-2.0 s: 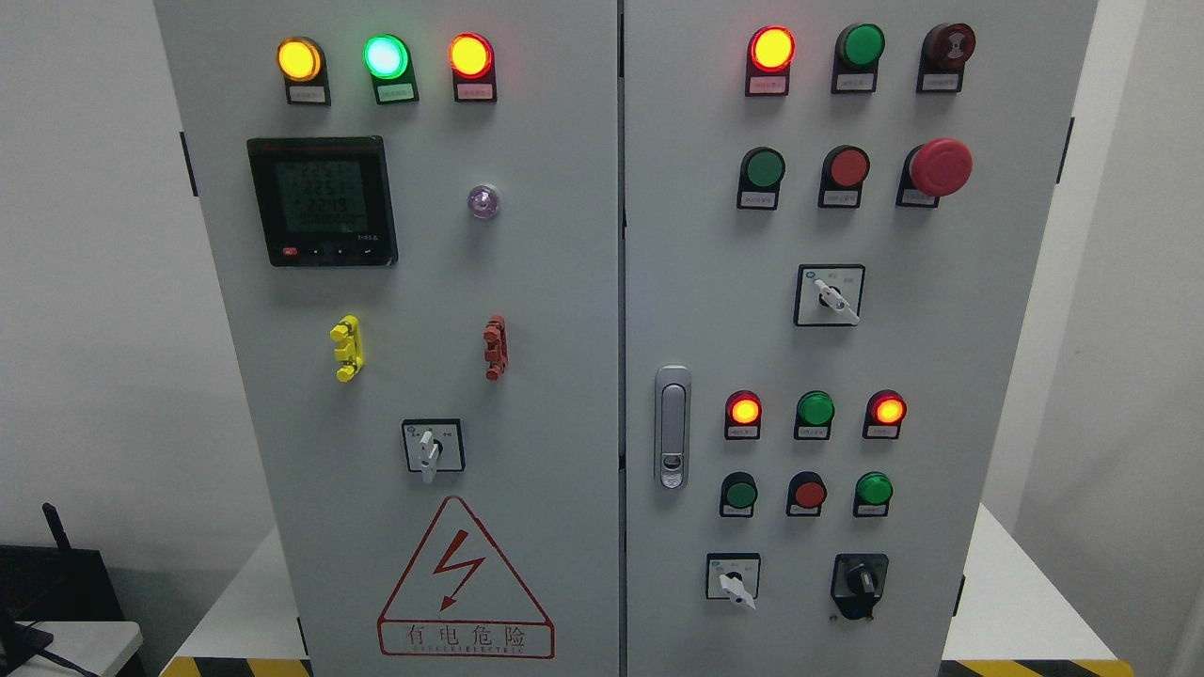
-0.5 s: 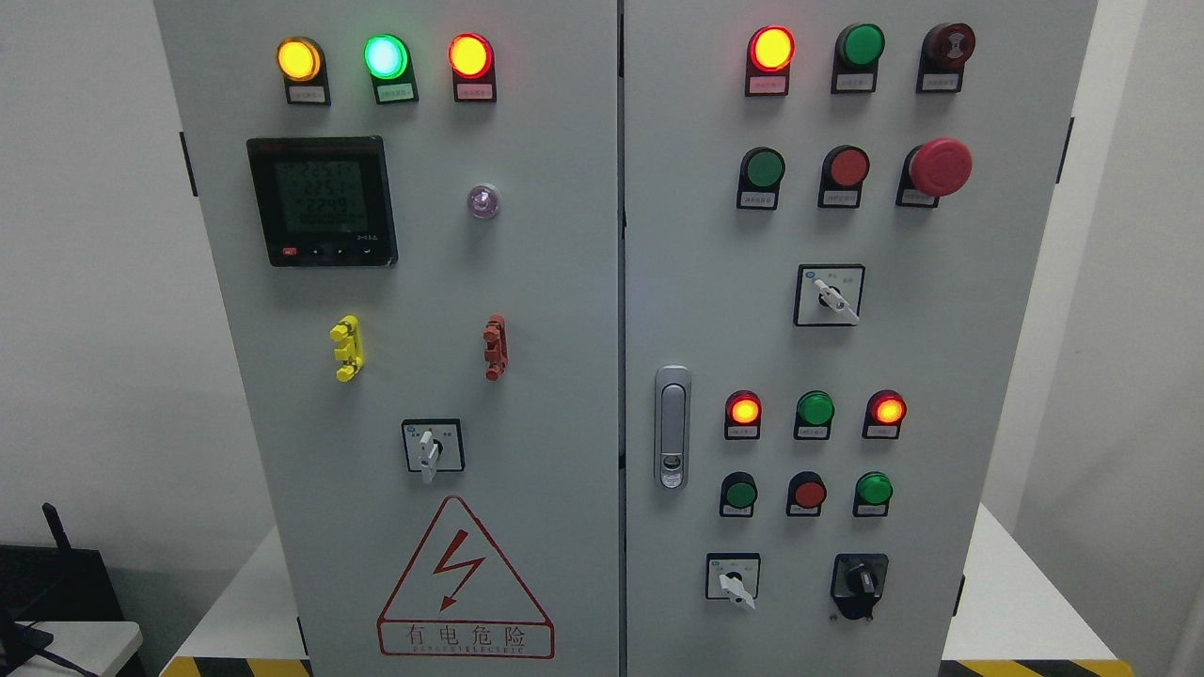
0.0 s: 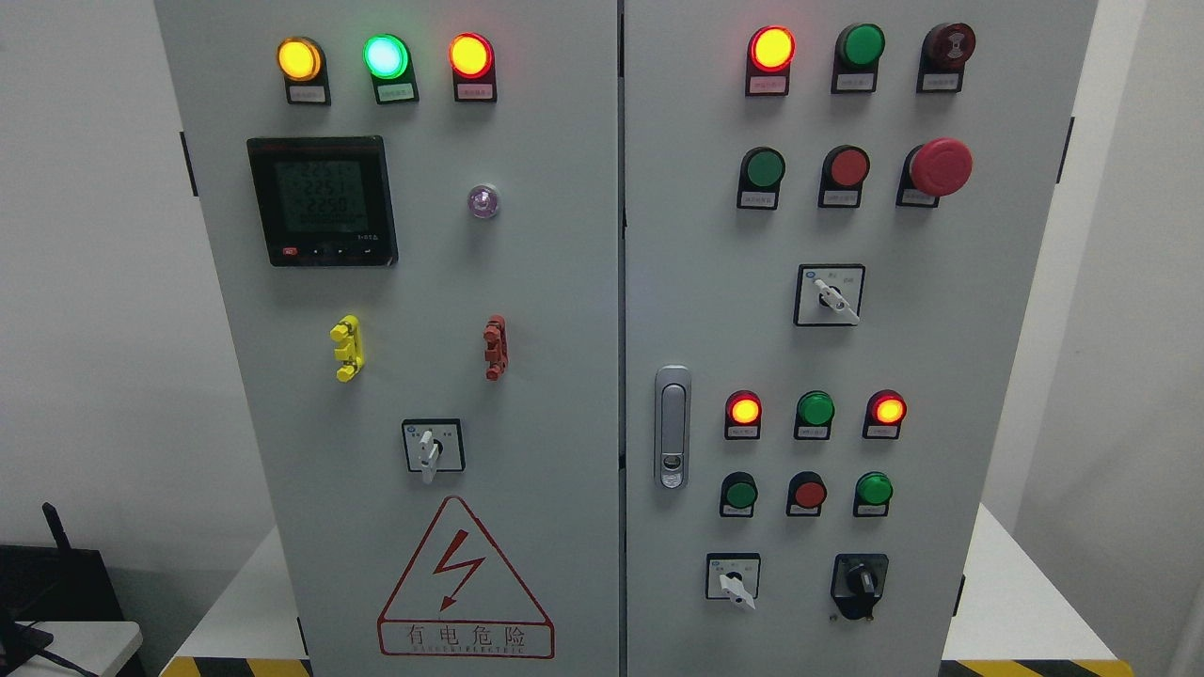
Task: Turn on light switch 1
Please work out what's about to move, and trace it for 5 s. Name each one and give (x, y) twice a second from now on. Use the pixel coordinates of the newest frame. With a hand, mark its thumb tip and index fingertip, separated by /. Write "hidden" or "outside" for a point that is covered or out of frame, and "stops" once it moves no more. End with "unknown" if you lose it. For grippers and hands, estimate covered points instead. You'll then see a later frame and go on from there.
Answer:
five-fingered robot hand: outside outside outside outside outside (109, 673)/(152, 634) (164, 647)/(235, 593) (265, 612)/(319, 570) (342, 576)/(361, 560) (397, 542)/(389, 547) (427, 519)/(416, 530)

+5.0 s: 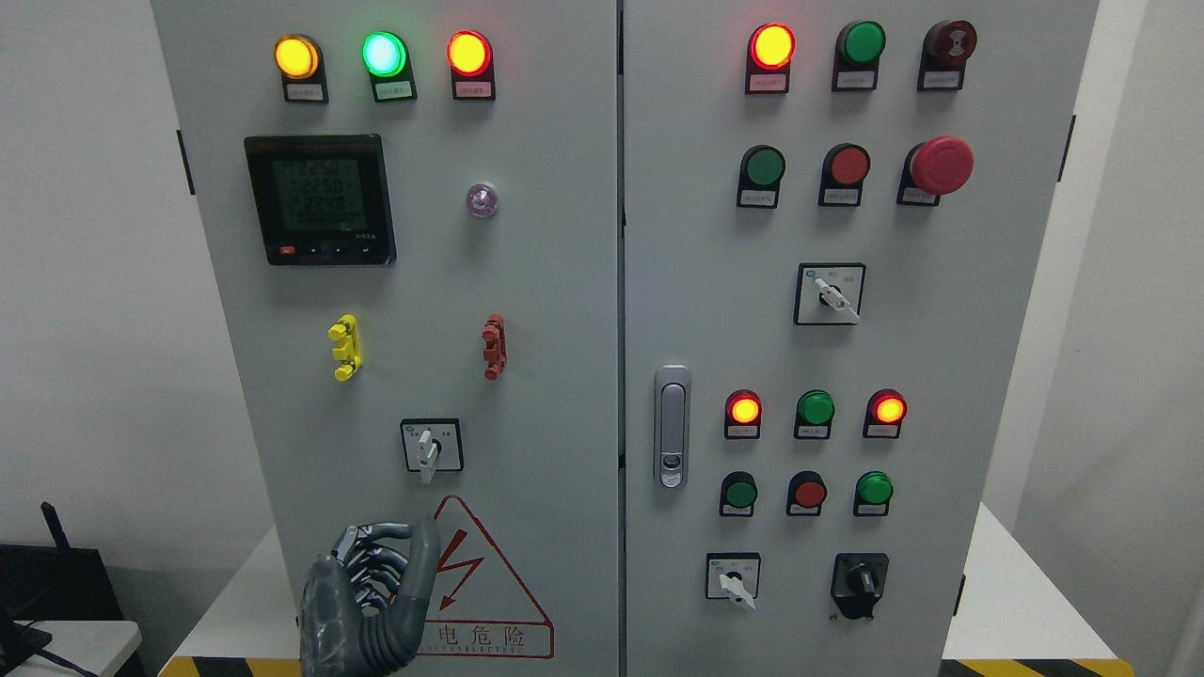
five-fingered robot hand: (427, 519)/(416, 530) (450, 500)/(423, 510) (448, 483)/(419, 491) (442, 469)/(414, 481) (434, 447)/(412, 465) stops

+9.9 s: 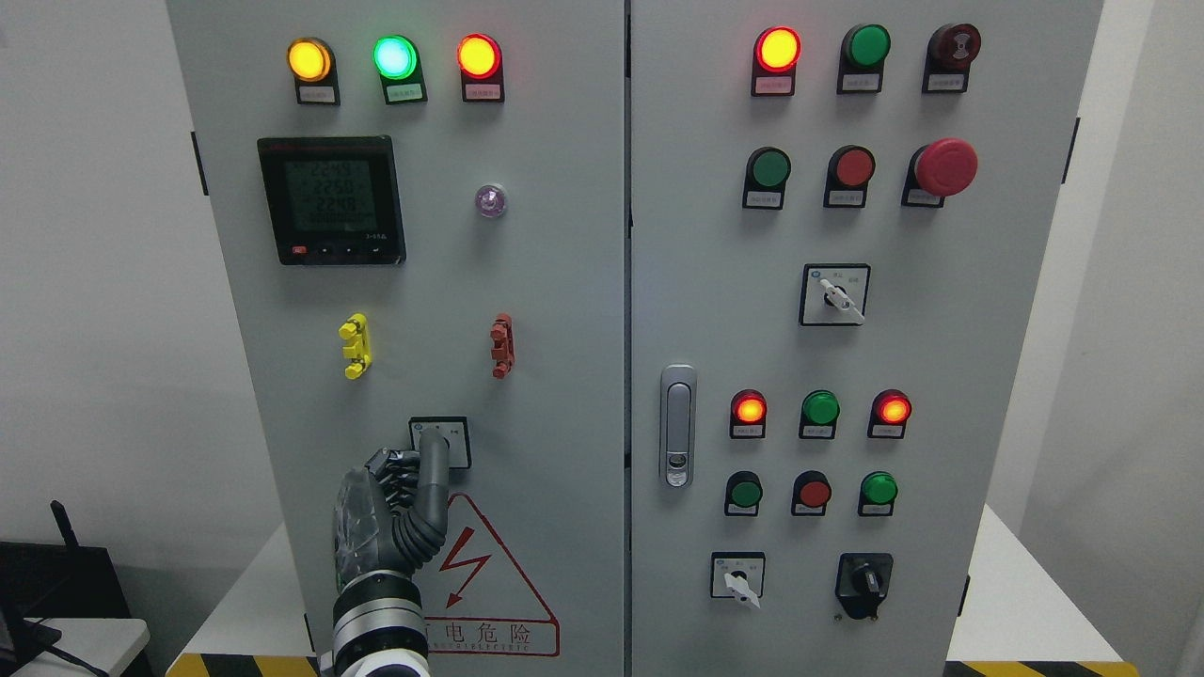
five-fingered robot hand: (433, 433)/(429, 463) (425, 433)/(429, 464) (418, 432)/(428, 464) (414, 430)/(427, 464) (413, 426)/(427, 465) (419, 424)/(428, 466) (423, 421)/(429, 466) (421, 423)/(423, 466) (419, 429)/(416, 470) (427, 434)/(418, 472) (427, 461)/(414, 487)

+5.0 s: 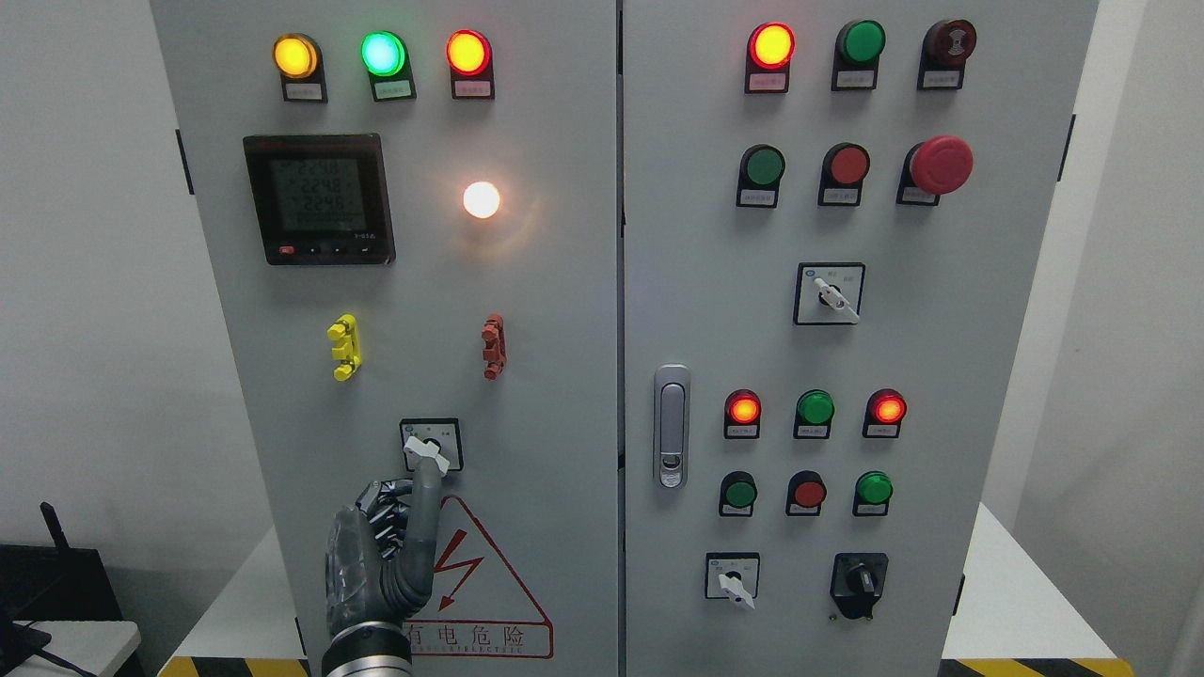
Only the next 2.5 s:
five-fingered robot hand: (427, 461)/(414, 487) (404, 547)/(406, 562) (340, 675)/(359, 666) outside outside outside

